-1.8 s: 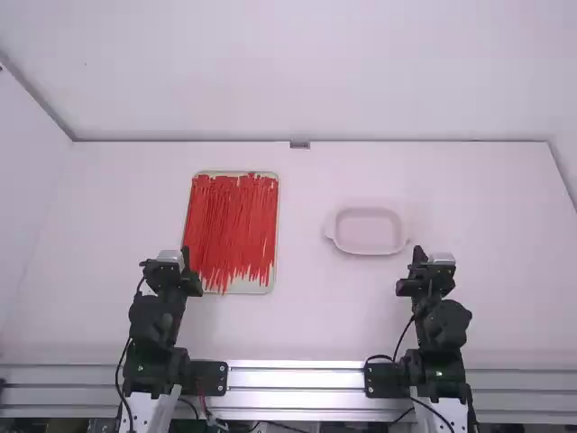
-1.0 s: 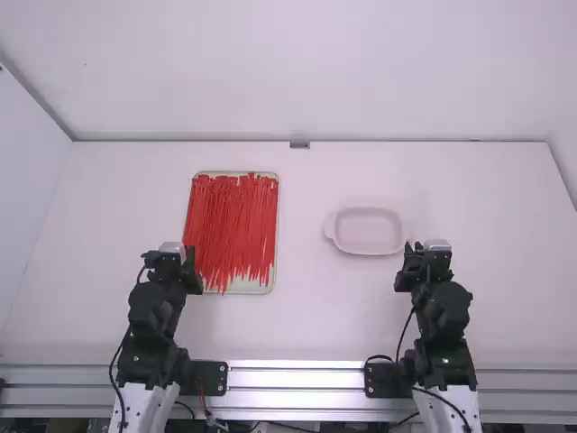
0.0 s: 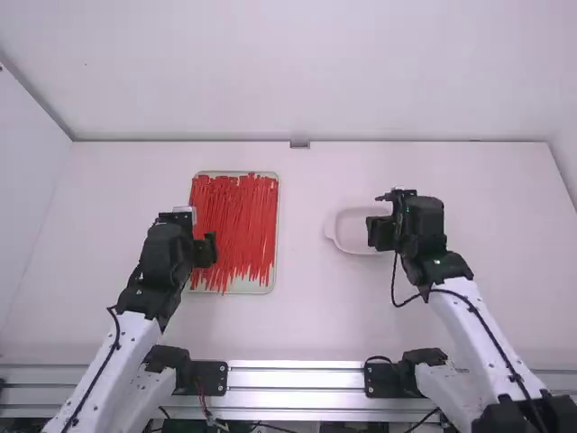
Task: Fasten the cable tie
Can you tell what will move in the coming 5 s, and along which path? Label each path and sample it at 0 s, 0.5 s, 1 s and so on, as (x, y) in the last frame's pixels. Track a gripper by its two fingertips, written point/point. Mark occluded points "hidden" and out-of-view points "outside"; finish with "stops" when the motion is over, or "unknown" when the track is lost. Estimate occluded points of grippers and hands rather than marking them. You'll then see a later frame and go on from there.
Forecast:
robot's left gripper: (186, 233)/(215, 233) (187, 208)/(224, 207) (195, 188)/(233, 188) (210, 171)/(245, 174) (220, 175)/(253, 178) (227, 175)/(259, 177) (234, 185)/(256, 187) (238, 185)/(251, 186) (240, 185)/(249, 185) (240, 186)/(249, 186) (242, 190)/(250, 191)
robot's right gripper: (368, 219)/(397, 215) (351, 217)/(387, 210) (341, 218)/(378, 209) stops

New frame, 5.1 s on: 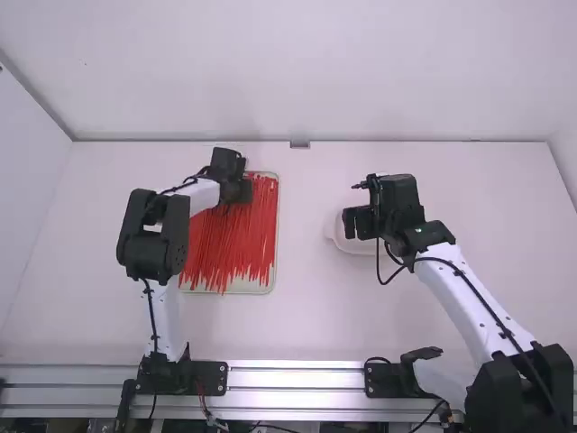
red cable tie: (233, 227) (232, 224) (232, 221) (231, 196) (222, 197) (221, 214) (227, 223) (229, 227) stops
robot's left gripper: (242, 192)/(249, 192) (244, 191)/(247, 191) (245, 188)/(247, 188) (244, 147)/(246, 147) (222, 144)/(225, 144) (222, 161)/(226, 162) (234, 175)/(239, 175) (228, 165)/(249, 165) (215, 171)/(248, 170) (212, 171)/(247, 169) (202, 154)/(241, 156)

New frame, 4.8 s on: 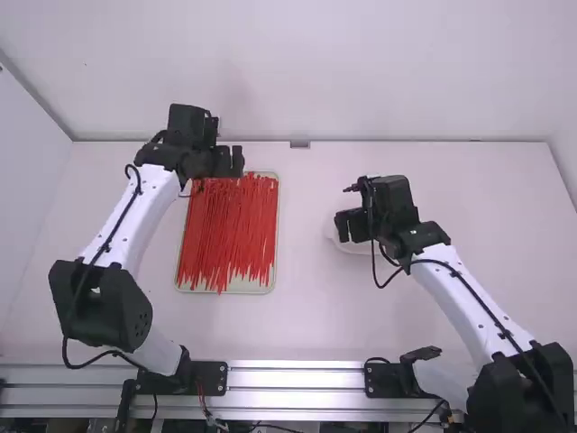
robot's left gripper: (207, 163)/(243, 162) (201, 144)/(240, 147) (217, 165)/(247, 167) (226, 176)/(243, 177) (230, 194)/(242, 194) (232, 200)/(241, 200) stops

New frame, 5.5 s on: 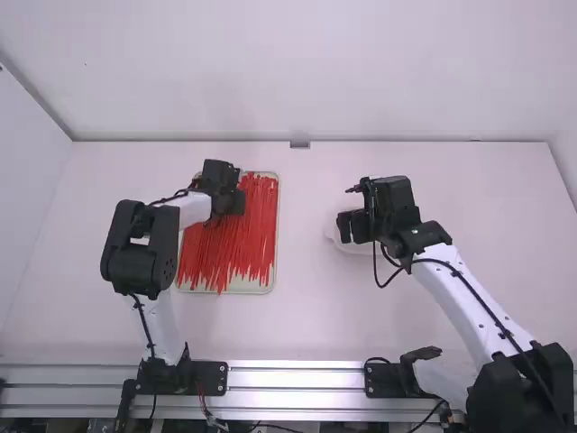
red cable tie: (225, 239) (225, 239) (225, 239) (225, 239) (226, 240) (227, 241) (226, 239) (225, 235) (215, 219) (210, 218) (207, 228)
robot's left gripper: (236, 201)/(241, 202) (236, 201)/(242, 201) (241, 201)/(245, 202) (236, 201)/(240, 201) (235, 203)/(239, 203) (235, 205)/(238, 205) (236, 204)/(238, 204) (237, 196)/(238, 196) (223, 157)/(224, 157) (201, 167)/(203, 167) (212, 171)/(213, 171)
robot's right gripper: (339, 220)/(375, 212) (339, 220)/(375, 212) (339, 221)/(375, 212) (339, 221)/(375, 212) (339, 221)/(375, 212) (339, 221)/(375, 212) (339, 221)/(375, 212) (339, 221)/(375, 212) (339, 220)/(375, 212) (336, 219)/(371, 210) (317, 210)/(348, 196)

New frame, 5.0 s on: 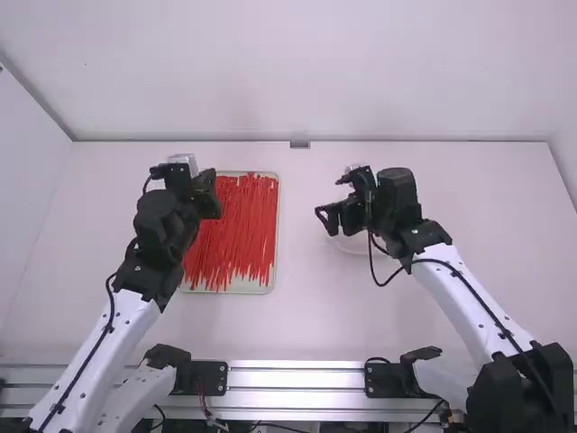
red cable tie: (207, 228) (243, 214) (275, 207) (291, 205) (294, 202) (308, 194) (326, 183) (343, 178) (331, 187) (317, 196) (309, 204)
robot's left gripper: (212, 171)/(213, 171) (249, 159)/(250, 159) (269, 141)/(270, 141) (289, 148)/(291, 149) (287, 147)/(288, 147) (281, 144)/(290, 146) (265, 140)/(293, 147) (279, 133)/(308, 165) (288, 135)/(299, 183) (295, 150)/(298, 195) (306, 172)/(306, 187)
robot's right gripper: (317, 210)/(348, 196) (284, 212)/(312, 189) (276, 211)/(302, 188) (280, 205)/(286, 199) (286, 203)/(289, 201) (292, 199)/(292, 199) (320, 180)/(320, 180) (342, 171)/(342, 171) (322, 187)/(322, 187) (302, 199)/(302, 199) (294, 204)/(294, 204)

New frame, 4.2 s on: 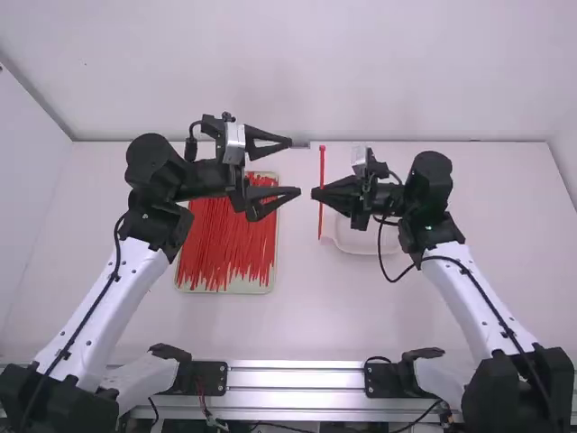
red cable tie: (322, 192) (314, 199) (306, 206) (303, 207) (302, 200) (300, 187) (297, 166) (294, 179) (296, 189) (302, 194) (305, 196)
robot's left gripper: (292, 143)/(299, 190) (299, 160)/(301, 191) (307, 177)/(307, 182) (307, 177)/(307, 177) (310, 170)/(310, 170) (294, 145)/(294, 145) (295, 116)/(295, 116) (293, 123)/(293, 123) (294, 132)/(294, 132) (304, 140)/(304, 140) (306, 141)/(306, 141)
robot's right gripper: (312, 193)/(312, 193) (296, 203)/(296, 203) (294, 204)/(294, 204) (294, 204)/(294, 204) (294, 204)/(294, 203) (303, 222)/(307, 182) (308, 232)/(307, 186) (310, 246)/(306, 196) (316, 237)/(315, 198) (304, 238)/(304, 224) (305, 231)/(306, 228)

